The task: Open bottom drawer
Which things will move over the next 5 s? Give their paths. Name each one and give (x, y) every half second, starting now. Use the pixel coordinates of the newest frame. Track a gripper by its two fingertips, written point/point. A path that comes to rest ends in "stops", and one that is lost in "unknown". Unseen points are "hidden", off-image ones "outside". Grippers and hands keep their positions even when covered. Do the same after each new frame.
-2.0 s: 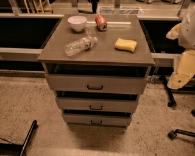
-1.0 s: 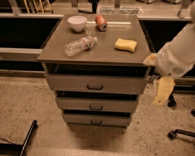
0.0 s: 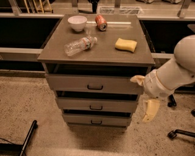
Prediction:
white gripper with yellow fingers: (130, 80)/(144, 122) (128, 96)/(136, 136) (124, 102)/(131, 140) (121, 103)/(127, 140) (118, 108)/(122, 143) (115, 111)/(119, 145) (115, 110)/(118, 143) (118, 113)/(121, 144) (119, 115)/(123, 145) (119, 117)/(124, 146) (119, 118)/(125, 147)

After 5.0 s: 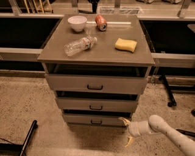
white gripper with yellow fingers: (119, 118)/(125, 147) (118, 119)/(126, 146) (119, 118)/(127, 145) (121, 118)/(127, 144) (120, 118)/(127, 144) (118, 119)/(125, 144) (118, 115)/(125, 139) (119, 113)/(125, 136) (120, 113)/(126, 135) (120, 115)/(123, 132) (119, 116)/(123, 131)

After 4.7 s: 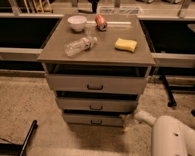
grey drawer with black handle: (97, 118) (96, 119) (96, 119) (96, 120) (96, 121) (96, 122) (96, 122) (96, 122) (96, 123) (96, 125) (95, 126)
white gripper with yellow fingers: (119, 116)/(123, 131) (119, 116)/(123, 131) (119, 116)/(121, 128) (119, 118)/(122, 130) (119, 120)/(123, 132) (119, 117)/(124, 136) (120, 114)/(125, 138) (119, 116)/(125, 140) (119, 121)/(124, 141) (119, 126)/(122, 140) (119, 128)/(121, 140)

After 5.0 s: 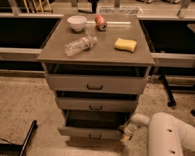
grey drawer with black handle: (95, 126) (96, 126) (96, 126) (96, 127) (95, 129) (95, 130) stops
white gripper with yellow fingers: (119, 128)/(121, 140) (118, 124)/(124, 145) (117, 124)/(124, 148) (115, 127)/(122, 151) (115, 133)/(119, 151) (114, 136)/(118, 152) (113, 134)/(121, 154) (110, 132)/(122, 155) (110, 134)/(121, 155) (110, 136)/(118, 154) (109, 139)/(115, 153)

